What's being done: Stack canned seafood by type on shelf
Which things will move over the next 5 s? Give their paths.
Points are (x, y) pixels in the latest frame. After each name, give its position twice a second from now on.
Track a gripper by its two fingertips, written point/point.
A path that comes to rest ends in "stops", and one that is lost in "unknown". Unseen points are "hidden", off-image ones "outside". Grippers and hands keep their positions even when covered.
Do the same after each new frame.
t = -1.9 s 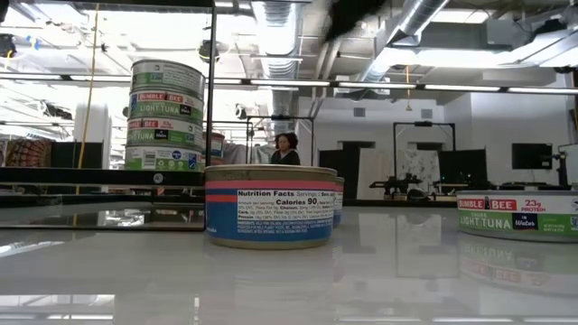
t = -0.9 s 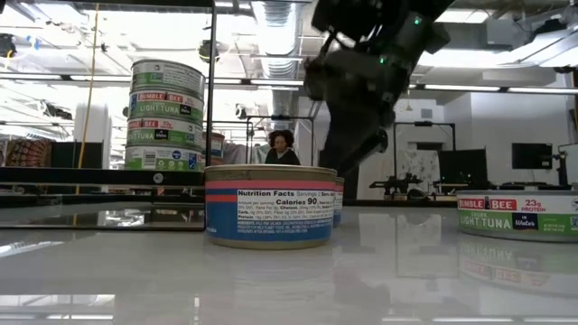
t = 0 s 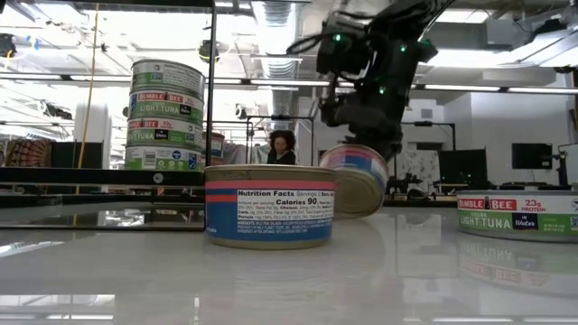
blue and pink salmon can: (352, 181) (354, 197) (355, 200) (355, 200) (355, 200) (358, 197) (371, 184) (336, 183) (323, 183) (336, 183) (327, 173)
robot's right gripper: (356, 193)/(357, 193) (362, 152)/(364, 153) (375, 171)/(370, 165) (369, 176)/(367, 172) (370, 184)/(363, 173) (373, 194)/(370, 189) (386, 202)/(384, 201) (380, 162)/(376, 159) (308, 119)/(299, 121) (332, 183)/(315, 180) (318, 171)/(310, 170)

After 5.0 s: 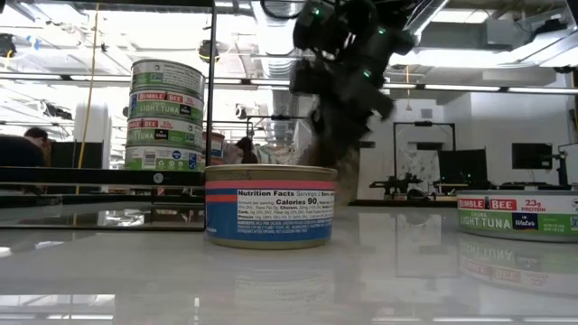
blue and pink salmon can: (327, 173) (273, 102) (259, 72) (255, 52) (251, 32) (257, 42) (262, 30) (263, 6) (262, 4) stops
robot's left gripper: outside outside outside/(191, 6) (194, 22)/(194, 37) (208, 30)/(198, 53) (238, 11)/(227, 37) (243, 18)/(230, 45) outside/(241, 24) outside/(243, 23) outside/(244, 21) outside/(247, 13)
robot's right gripper: (318, 171)/(310, 170) (259, 90)/(260, 103) (247, 40)/(248, 55) (248, 31)/(250, 49) (248, 16)/(248, 39) (248, 21)/(248, 44) (249, 5)/(247, 31) outside outside outside outside

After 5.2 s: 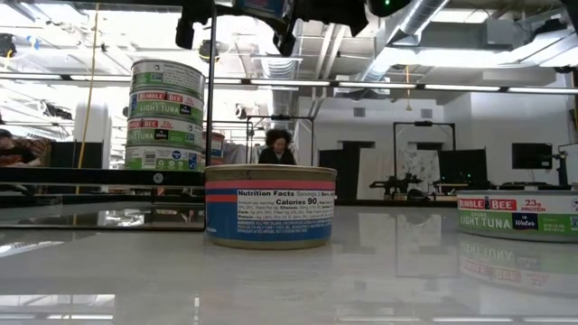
blue and pink salmon can: (264, 0) (256, 2) (213, 39) (199, 91) (208, 116) (206, 117) (200, 120) stops
robot's left gripper: outside/(247, 13) outside/(242, 15) (211, 29)/(204, 48) (202, 80)/(192, 93) (212, 109)/(203, 121) (207, 112)/(196, 124) (207, 107)/(189, 127) (203, 100)/(185, 119) (212, 34)/(207, 49) outside outside
robot's right gripper: outside/(244, 2) outside/(277, 26) (303, 36)/(304, 63) (299, 40)/(298, 65) (327, 12)/(322, 38) (333, 13)/(328, 41) (333, 9)/(328, 37) (332, 13)/(328, 41) (332, 15)/(328, 42) (328, 33)/(324, 60) (314, 14)/(308, 47)

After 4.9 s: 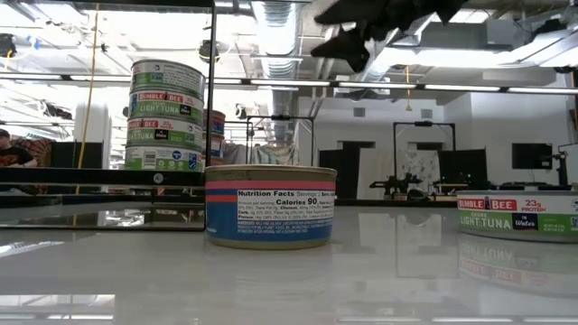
blue and pink salmon can: (270, 206) (270, 206) (270, 206) (323, 204) (354, 200) (363, 200) (364, 200) (368, 196) (371, 184) stops
robot's left gripper: outside outside outside outside outside outside outside outside outside outside (178, 0)/outside
robot's right gripper: (315, 23)/(311, 54) (320, 88)/(318, 119) (283, 142)/(292, 164) (344, 197)/(353, 191) (366, 177)/(374, 166) (385, 178)/(378, 167) (386, 199)/(378, 184) (377, 196)/(373, 190) (382, 188)/(378, 185) (382, 151)/(375, 148) (364, 124)/(354, 124)

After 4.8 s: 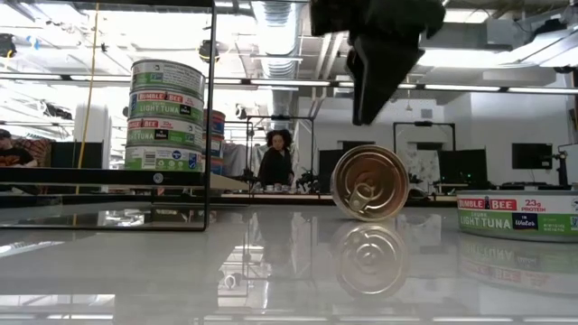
blue and pink salmon can: (369, 183) (369, 183) (380, 184) (338, 128) (290, 77) (231, 60) (205, 79) (209, 85) (204, 80) (206, 90) (206, 95)
robot's left gripper: outside (179, 2)/outside (174, 18)/outside (188, 20)/(169, 9) (198, 16)/(193, 34) outside/(179, 21) (180, 24)/(169, 44) (199, 44)/(188, 64) (199, 40)/(188, 59) (193, 52)/(177, 69) (191, 54)/(175, 71)
robot's right gripper: (370, 125)/(361, 126) (354, 137)/(348, 137) (384, 177)/(374, 180) (374, 177)/(366, 179) (284, 59)/(289, 76) (227, 45)/(232, 65) (202, 63)/(208, 84) (206, 69)/(213, 91) (200, 64)/(207, 86) (200, 73)/(211, 99) (204, 82)/(218, 109)

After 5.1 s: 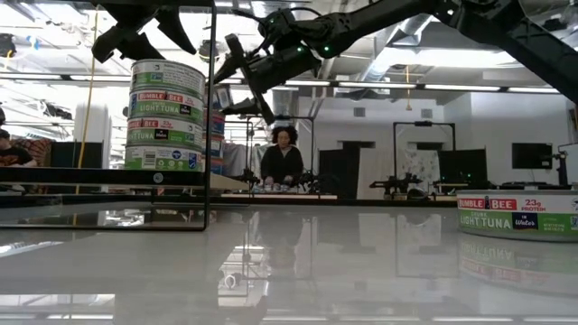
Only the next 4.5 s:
robot's left gripper: (191, 54)/(175, 71) (191, 55)/(175, 71) (191, 55)/(175, 71) (191, 54)/(176, 71) (192, 53)/(176, 70) (192, 54)/(176, 70) (192, 54)/(176, 69) outside outside outside
robot's right gripper: (205, 84)/(219, 111) (204, 86)/(219, 113) (207, 87)/(224, 114) (207, 87)/(223, 113) (206, 88)/(223, 113) (211, 77)/(226, 105) (221, 83)/(238, 110) (287, 88)/(303, 101) (373, 101)/(376, 100) (465, 109)/(448, 117)

